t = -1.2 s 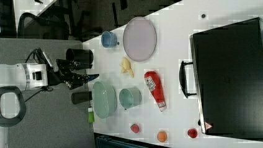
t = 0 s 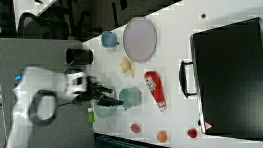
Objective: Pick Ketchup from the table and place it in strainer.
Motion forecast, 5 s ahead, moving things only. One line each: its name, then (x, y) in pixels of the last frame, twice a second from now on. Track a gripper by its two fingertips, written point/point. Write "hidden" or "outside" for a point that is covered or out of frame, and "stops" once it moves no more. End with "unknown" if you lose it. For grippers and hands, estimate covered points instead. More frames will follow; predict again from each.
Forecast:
red ketchup bottle: (155, 89) (155, 89) (155, 89) (155, 89) (152, 87) (148, 84) (117, 86) (85, 86) (89, 94) (97, 99) (105, 99)
black robot gripper: (113, 91)/(123, 103) (128, 87)/(136, 94) (143, 83)/(149, 86) (154, 86)/(159, 88) (154, 85)/(160, 87) (151, 84)/(156, 85) (121, 86)/(127, 87) (90, 86)/(94, 87) (93, 95)/(97, 95) (98, 99)/(102, 100) (91, 99)/(96, 101)

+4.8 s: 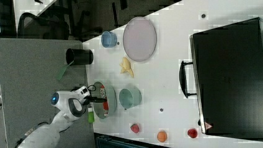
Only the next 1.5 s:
black robot gripper: (103, 99)/(107, 100) (73, 98)/(80, 102) (66, 90)/(75, 100) (77, 76)/(86, 93)

